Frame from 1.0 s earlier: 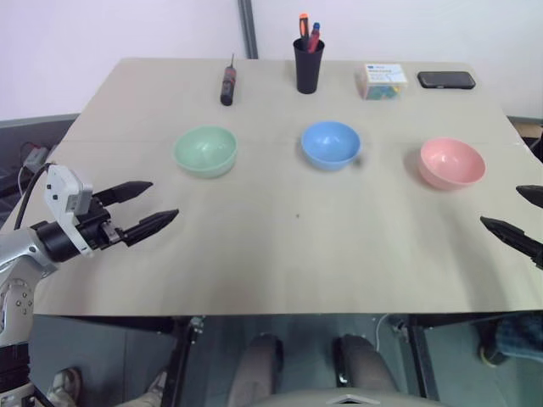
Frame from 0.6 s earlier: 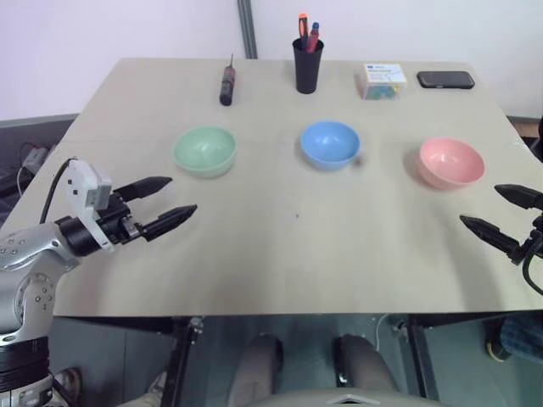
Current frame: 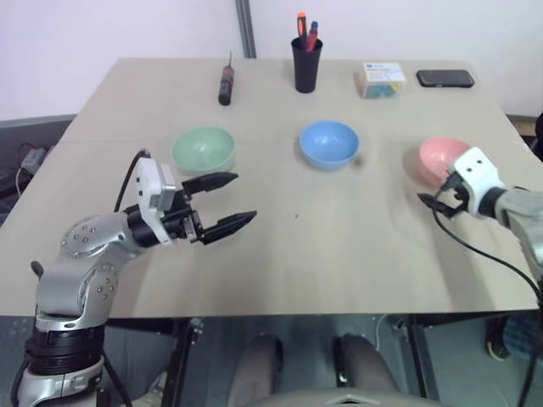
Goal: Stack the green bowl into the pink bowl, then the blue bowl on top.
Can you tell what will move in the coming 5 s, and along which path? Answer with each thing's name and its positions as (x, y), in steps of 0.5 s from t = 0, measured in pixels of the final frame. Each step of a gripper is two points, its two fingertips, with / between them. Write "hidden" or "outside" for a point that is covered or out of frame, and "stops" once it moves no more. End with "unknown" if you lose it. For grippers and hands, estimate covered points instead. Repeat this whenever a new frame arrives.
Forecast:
pink bowl: (451, 164) (456, 158) (382, 197) (354, 207) (355, 207) (356, 207) (359, 207) (359, 207) (355, 207) (355, 207) (350, 207)
green bowl: (205, 152) (205, 152) (205, 152) (205, 152) (206, 151) (207, 150) (260, 153) (366, 179) (358, 193) (355, 201) (350, 201)
left gripper: (238, 176)/(257, 212) (249, 173)/(270, 210) (245, 174)/(266, 208) (236, 172)/(261, 203) (210, 162)/(234, 183) (214, 160)/(218, 170) (264, 175)/(271, 186) (344, 204)/(346, 215) (294, 179)/(306, 203) (246, 167)/(269, 197) (223, 171)/(249, 202)
right gripper: (446, 173)/(417, 194) (433, 168)/(423, 176) (370, 216)/(358, 226) (347, 203)/(334, 228) (357, 171)/(333, 210) (361, 165)/(337, 204) (381, 166)/(354, 204) (462, 225)/(423, 256) (431, 175)/(399, 210) (388, 135)/(365, 169) (345, 142)/(331, 164)

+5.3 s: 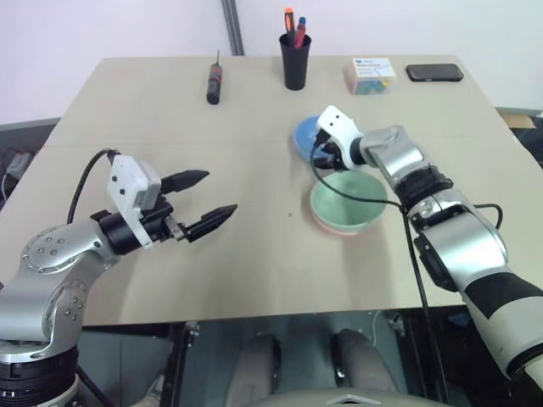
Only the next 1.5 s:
blue bowl: (322, 141) (334, 155) (345, 175) (356, 194)
left gripper: (210, 173)/(238, 205) (218, 180)/(240, 216) (227, 186)/(243, 224) (236, 192)/(247, 233)
right gripper: (319, 147)/(311, 162) (327, 159)/(321, 175) (343, 168)/(333, 190) (359, 177)/(346, 205)

